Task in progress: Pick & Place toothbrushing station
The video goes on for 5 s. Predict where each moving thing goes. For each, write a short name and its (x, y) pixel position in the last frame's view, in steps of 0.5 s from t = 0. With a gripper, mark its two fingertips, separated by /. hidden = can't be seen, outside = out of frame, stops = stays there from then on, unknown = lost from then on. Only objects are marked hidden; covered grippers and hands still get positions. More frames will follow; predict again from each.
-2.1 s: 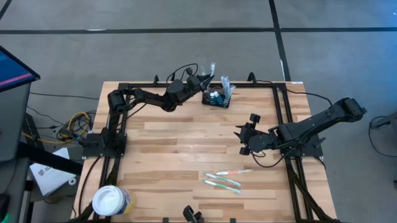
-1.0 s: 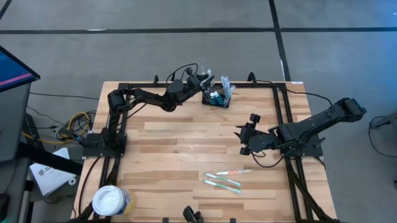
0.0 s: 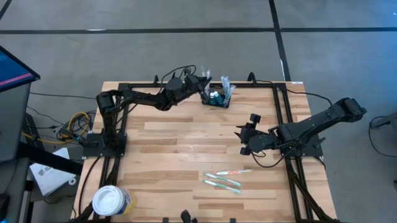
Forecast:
robot's left gripper: (211, 77)/(212, 78) (212, 79)/(212, 79) (212, 80)/(212, 81) (212, 82)/(212, 83) (210, 81)/(213, 85) (207, 73)/(211, 79) (218, 111)/(219, 117) (220, 133)/(219, 138) (218, 145)/(218, 150) (224, 154)/(224, 159) (229, 159)/(229, 164)

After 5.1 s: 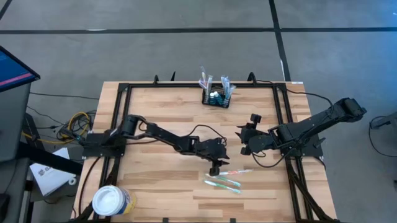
pink wrapped toothbrush: (234, 172) (234, 172) (234, 172) (234, 173) (234, 173) (235, 172) (234, 167) (227, 156) (216, 140) (209, 131) (211, 129)
robot's left gripper: (229, 160)/(229, 164) (230, 165)/(229, 169) (231, 167)/(231, 171) (234, 169)/(234, 173) (233, 170)/(233, 174) (230, 170)/(230, 173) (230, 166)/(230, 166) (226, 158)/(226, 158) (212, 142)/(212, 142) (206, 134)/(206, 134) (210, 131)/(210, 131)
robot's right gripper: (236, 132)/(237, 127) (236, 132)/(237, 127) (236, 132)/(237, 127) (236, 132)/(237, 127) (236, 132)/(238, 127) (236, 132)/(238, 127) (237, 132)/(238, 127) (236, 132)/(238, 127) (234, 132)/(236, 127) (232, 132)/(234, 127) (224, 137)/(225, 131)

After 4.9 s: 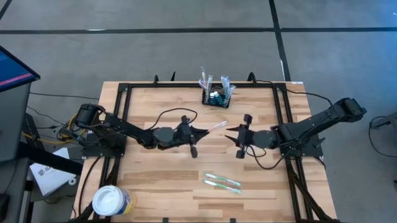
robot's left gripper: (209, 131)/(209, 132) (211, 130)/(211, 130) (211, 129)/(211, 130) (211, 128)/(211, 128) (218, 130)/(218, 130) (218, 129)/(218, 129) (218, 129)/(218, 130) (215, 124)/(216, 130) (215, 124)/(215, 132) (217, 124)/(217, 132) (219, 125)/(219, 134)
robot's right gripper: (225, 135)/(226, 130) (220, 138)/(221, 132) (218, 135)/(219, 129) (217, 132)/(217, 126) (217, 132)/(217, 126) stops

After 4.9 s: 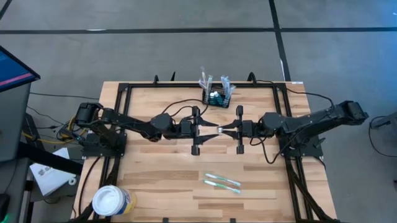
pink wrapped toothbrush: (218, 131) (218, 131) (218, 131) (218, 130) (218, 128) (218, 126) (216, 116) (213, 101) (209, 91) (206, 85) (206, 83)
robot's left gripper: (219, 126)/(219, 135) (220, 123)/(220, 131) (222, 123)/(223, 131) (222, 125)/(222, 127) (222, 125)/(222, 126) (222, 123)/(222, 124) (221, 112)/(221, 112) (216, 95)/(216, 95) (211, 83)/(211, 83) (209, 77)/(209, 77) (207, 74)/(208, 74)
robot's right gripper: (217, 130)/(217, 129) (217, 130)/(217, 129) (217, 130)/(217, 129) (217, 130)/(217, 129) (217, 131)/(217, 129) (221, 133)/(220, 127) (229, 135)/(229, 129) (230, 135)/(229, 130) (225, 138)/(225, 132) stops

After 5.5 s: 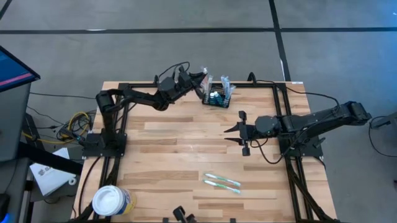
pink wrapped toothbrush: (205, 82) (205, 82) (205, 83) (206, 84) (206, 86) (207, 87) stops
robot's left gripper: (206, 72)/(206, 73) (206, 73)/(206, 74) (206, 74)/(207, 75) (207, 75)/(208, 76) (207, 77)/(209, 80) (207, 78)/(209, 81) (208, 82)/(208, 82) (207, 85)/(207, 85) (207, 84)/(208, 85) (204, 87)/(205, 89) (205, 95)/(207, 97)

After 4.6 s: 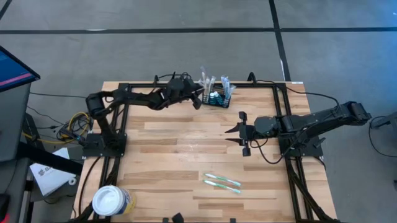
green wrapped toothbrush: (223, 179) (223, 179) (223, 179) (223, 179) (223, 179) (223, 179) (223, 182) (223, 181) (222, 171) (220, 161) (220, 155)
green wrapped toothbrush: (222, 186) (222, 186) (222, 186) (222, 186) (222, 186) (222, 186) (223, 189) (225, 194) (226, 196) (228, 199) (228, 200)
robot's left gripper: (203, 88)/(204, 90) (206, 98)/(208, 100) (211, 109)/(212, 111) (212, 110)/(213, 113) (212, 110)/(213, 113) (212, 111)/(213, 113) (212, 111)/(212, 113) (212, 111)/(212, 113) (212, 111)/(212, 114) (215, 119)/(215, 122) (216, 126)/(216, 129)
robot's right gripper: (225, 139)/(225, 133) (225, 144)/(225, 139) (228, 159)/(227, 154) (233, 173)/(232, 169) (234, 182)/(233, 178) (234, 183)/(233, 178) (234, 186)/(233, 182) (232, 182)/(232, 182) (231, 176)/(231, 176) (229, 163)/(229, 163) (227, 147)/(227, 147)

